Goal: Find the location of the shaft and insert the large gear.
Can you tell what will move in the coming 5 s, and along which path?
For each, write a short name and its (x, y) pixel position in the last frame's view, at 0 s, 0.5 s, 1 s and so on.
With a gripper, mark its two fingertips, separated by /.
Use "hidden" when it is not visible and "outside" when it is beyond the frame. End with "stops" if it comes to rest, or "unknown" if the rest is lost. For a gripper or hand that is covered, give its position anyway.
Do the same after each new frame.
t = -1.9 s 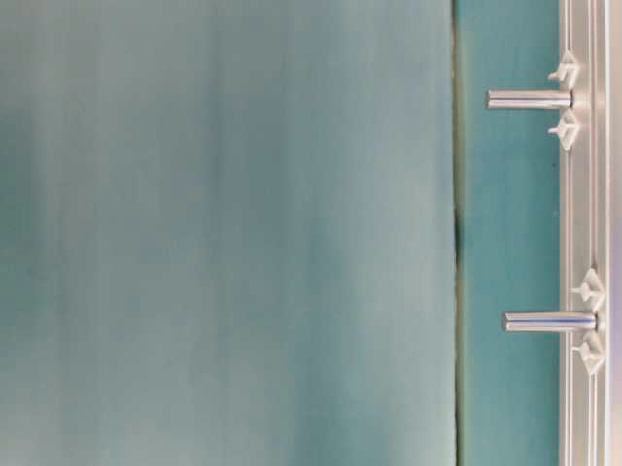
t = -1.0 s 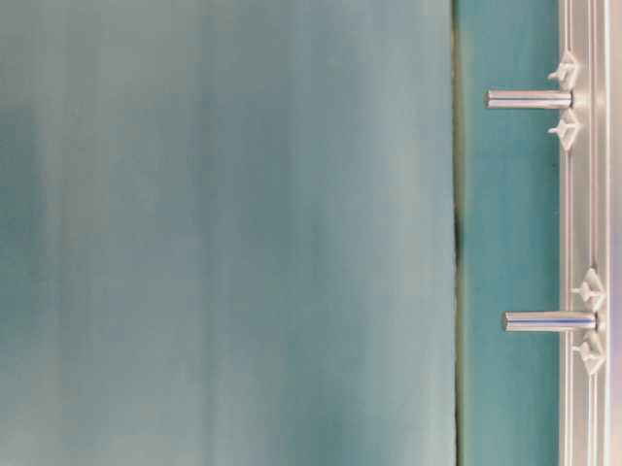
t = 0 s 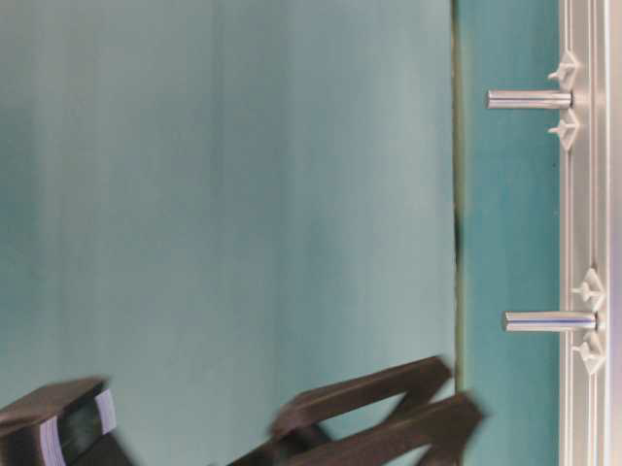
large blue gear: hidden hidden hidden hidden hidden hidden hidden (551, 232) (473, 158) (433, 109) (455, 101)
robot's left gripper: (391, 335)/(406, 379) (557, 308)/outside (616, 317)/outside outside outside outside outside (380, 211)/(403, 216) (283, 138)/(291, 118) (386, 103)/(413, 75) (427, 99)/(460, 71)

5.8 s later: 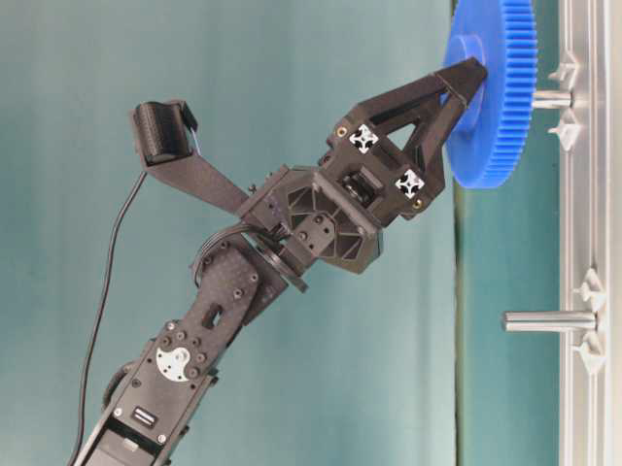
large blue gear: (490, 86) (486, 94) (486, 99) (489, 102) (513, 102) (552, 98) stops
robot's left gripper: (459, 128)/(496, 104) (457, 145)/(498, 119) (462, 162)/(503, 140) (434, 121)/(469, 91) (418, 94)/(451, 59) (422, 80)/(456, 43) (428, 86)/(461, 48) (344, 74)/(356, 28) (279, 115)/(271, 75) (242, 178)/(216, 150) (199, 263)/(161, 267)

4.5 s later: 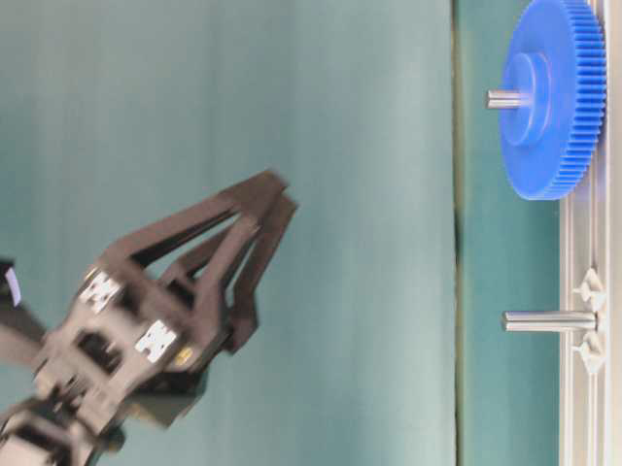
robot's left gripper: (240, 180)/(213, 152) (197, 266)/(157, 271) (173, 318)/(127, 338) (193, 329)/(154, 351) (219, 339)/(182, 358) (229, 344)/(197, 362) (230, 344)/(198, 358) (234, 344)/(198, 354) (232, 343)/(197, 353) (242, 342)/(209, 351) (242, 341)/(209, 349)

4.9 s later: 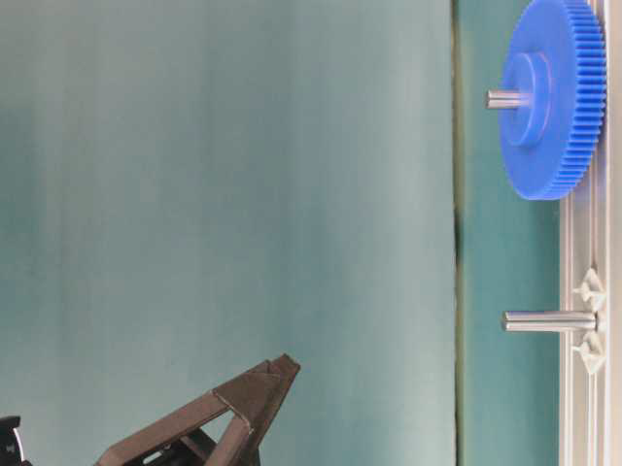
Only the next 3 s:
robot's left gripper: (244, 342)/(211, 350) (258, 338)/(229, 345) (258, 338)/(229, 345) (258, 339)/(229, 346) (258, 341)/(228, 354) (230, 337)/(193, 350) (226, 343)/(187, 357)

